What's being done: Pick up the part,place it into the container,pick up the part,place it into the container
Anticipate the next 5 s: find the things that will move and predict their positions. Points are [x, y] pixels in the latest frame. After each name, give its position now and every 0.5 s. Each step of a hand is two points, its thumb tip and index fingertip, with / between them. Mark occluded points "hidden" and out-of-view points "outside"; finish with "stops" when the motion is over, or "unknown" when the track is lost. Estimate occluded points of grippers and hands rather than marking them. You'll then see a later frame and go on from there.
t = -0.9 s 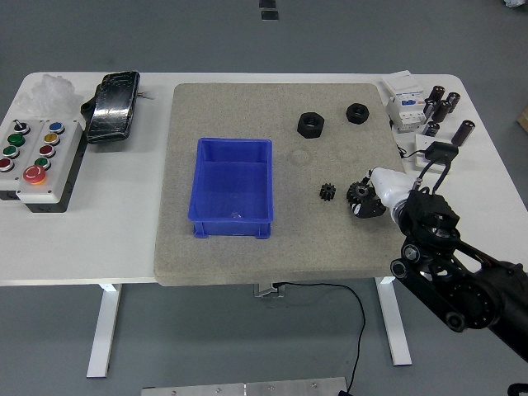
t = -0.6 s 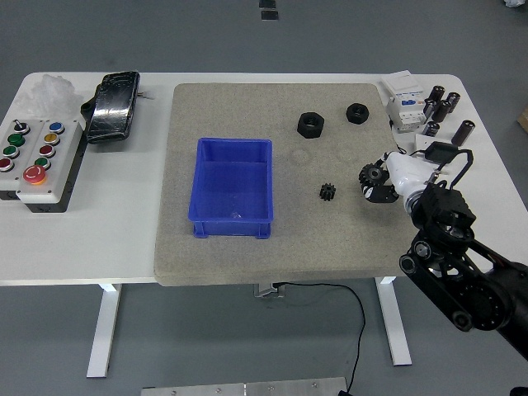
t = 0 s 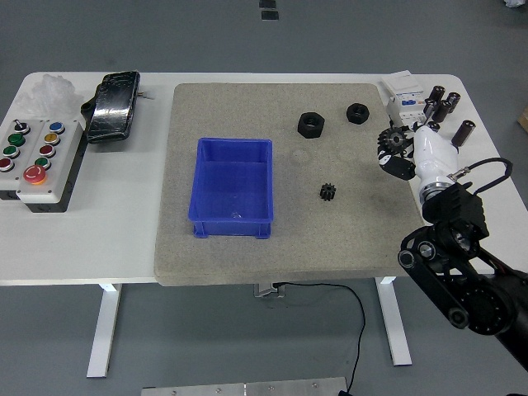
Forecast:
large black gear: [394, 141] [389, 116] [352, 110] [266, 127] [231, 177] [228, 176] [220, 188] [215, 195] stops
small black gear: [328, 192] [328, 192] [328, 192] hidden [328, 192] [328, 192] [328, 192] hidden [328, 192] [328, 192] [309, 177]
white and black robot hand: [380, 151]/[398, 129] [375, 130]/[396, 106] [337, 120]/[357, 99] [256, 141]/[270, 114] [227, 192]/[232, 161] [233, 184]/[240, 151] [274, 161]/[293, 116] [303, 167]/[324, 118] [314, 198]/[326, 162] [323, 202]/[329, 179] [306, 188]/[309, 165]

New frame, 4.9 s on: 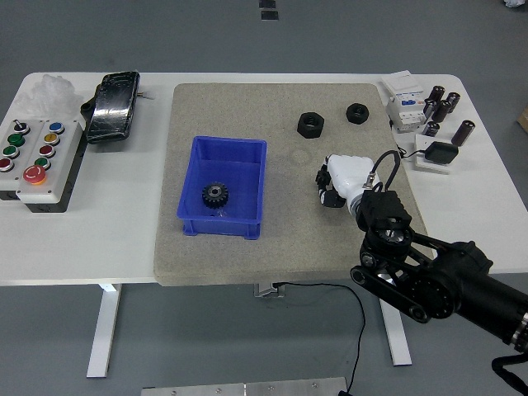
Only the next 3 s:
small black gear: [323, 178] [250, 173] hidden [238, 211] stops
white and black robot hand: [320, 188]/[324, 167] [249, 188]/[249, 161] [221, 191]/[218, 156] [238, 166]/[243, 122] [314, 102]/[335, 68] [462, 99]/[484, 85] outside

